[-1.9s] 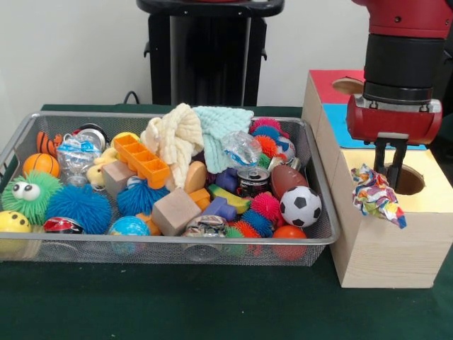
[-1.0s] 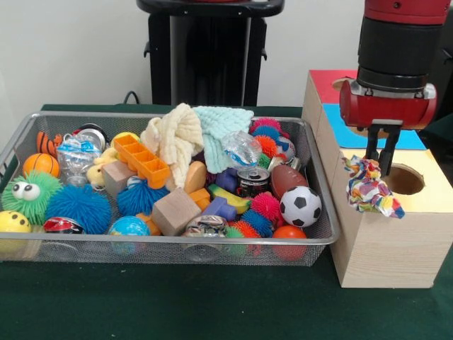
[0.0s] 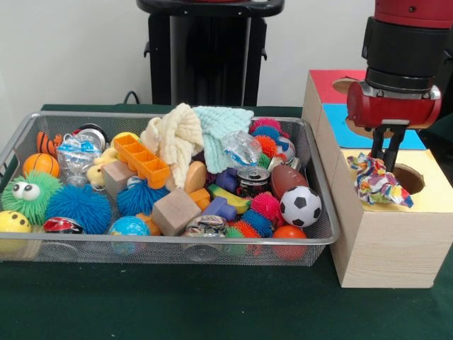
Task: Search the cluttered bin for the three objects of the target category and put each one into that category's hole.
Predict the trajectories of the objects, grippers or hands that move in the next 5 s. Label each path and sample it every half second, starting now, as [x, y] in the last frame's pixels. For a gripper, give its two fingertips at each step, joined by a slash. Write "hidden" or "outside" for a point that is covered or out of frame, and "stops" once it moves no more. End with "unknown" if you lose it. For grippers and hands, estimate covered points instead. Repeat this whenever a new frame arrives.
colorful crumpled paper: [377, 181] [390, 180] [401, 179] [402, 183] [401, 196] [402, 199] [403, 199] [403, 199] [402, 197] [401, 195] [399, 191]
gripper: [374, 175]/[374, 175] [385, 174]/[385, 174] [396, 177]/[396, 177] [388, 194]/[388, 194] [390, 214]/[390, 214] [394, 219]/[394, 219] [396, 221]/[396, 221] [396, 220]/[396, 220] [396, 218]/[396, 218] [391, 203]/[391, 203] [390, 192]/[390, 192]

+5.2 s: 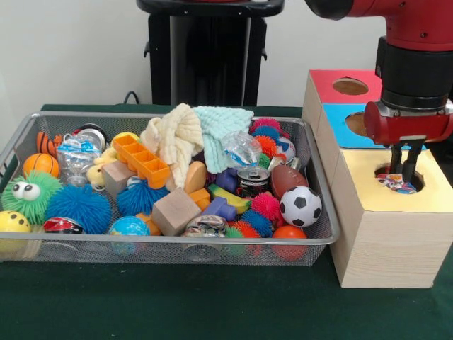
colorful crumpled paper: [398, 188] [399, 185] [400, 188] [401, 188] [403, 160] [405, 136] [426, 114] [449, 93] [452, 89] [447, 93] [438, 104]
wooden sorting box with three holes: [379, 180] [379, 180] [381, 180] [381, 180] [383, 166] [382, 168] [379, 180] stops
gripper: [396, 186]/[396, 186] [404, 184]/[404, 184] [409, 183]/[384, 185] [409, 183]/[384, 185] [409, 168]/[384, 170] [409, 120]/[385, 121] [430, 95]/[430, 95] outside outside outside [442, 89]/[442, 89]

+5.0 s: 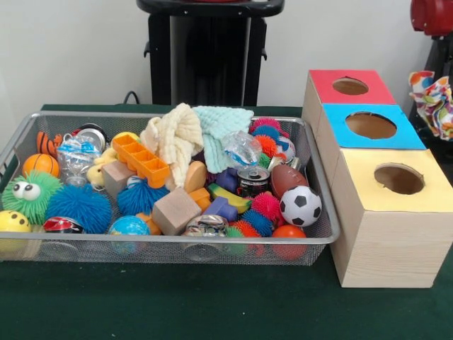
colorful crumpled paper: [437, 106] [420, 119] [408, 132] [394, 136] [387, 144] [387, 157] [384, 164] [383, 168] [390, 172] [394, 175] [397, 175]
gripper: [441, 89]/[441, 89] [422, 103]/[422, 103] [408, 113]/[408, 113] [394, 119]/[394, 119] [386, 125]/[386, 125] [385, 141]/[385, 141] [375, 151]/[375, 151] [374, 159]/[374, 159] [390, 167]/[390, 167] [401, 173]/[401, 173] [409, 177]/[409, 177]

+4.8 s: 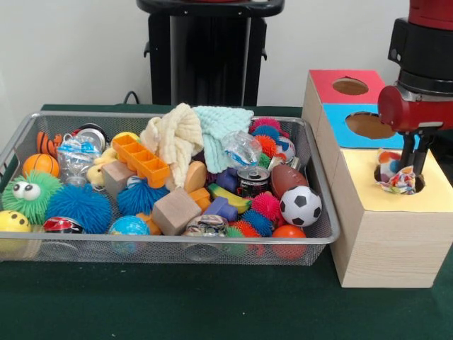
gripper: [405, 176]/[405, 176] [411, 177]/[411, 177] [413, 178]/[406, 179] [422, 178]/[396, 180] [420, 179]/[394, 182] [420, 179]/[394, 182] [422, 178]/[396, 180] [438, 166]/[412, 168] outside/[431, 146] outside/[436, 137] [451, 136]/[449, 136]

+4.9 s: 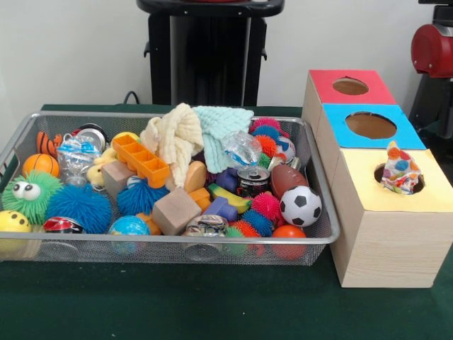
gripper: outside/[443, 136] [450, 136]/[450, 136] [450, 137]/[450, 137] [438, 144]/[438, 144] [440, 144]/[440, 144] [439, 144]/[439, 144] [442, 144]/[442, 144] [434, 150]/[434, 150] [399, 158]/[399, 158] [365, 166]/[365, 166] [358, 174]/[358, 174]

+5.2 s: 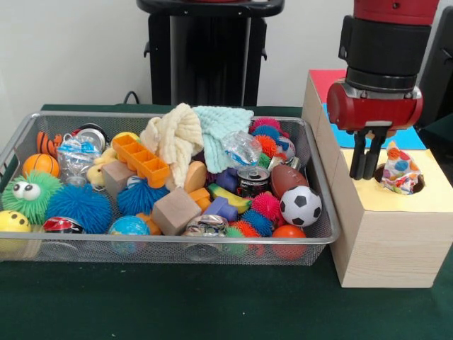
colorful crumpled paper: [401, 171] [401, 171] [401, 171] [401, 172] [403, 173] [404, 174] [404, 175] [405, 179] [406, 186] [408, 191] [408, 195]
gripper: [358, 178]/[358, 178] [357, 184]/[357, 184] [358, 184]/[358, 184] [364, 183]/[364, 183] [379, 179]/[379, 179] [380, 178]/[380, 178] [381, 178]/[381, 178] [391, 181]/[391, 181] [396, 191]/[396, 191] [397, 199]/[397, 199] [394, 204]/[394, 204]

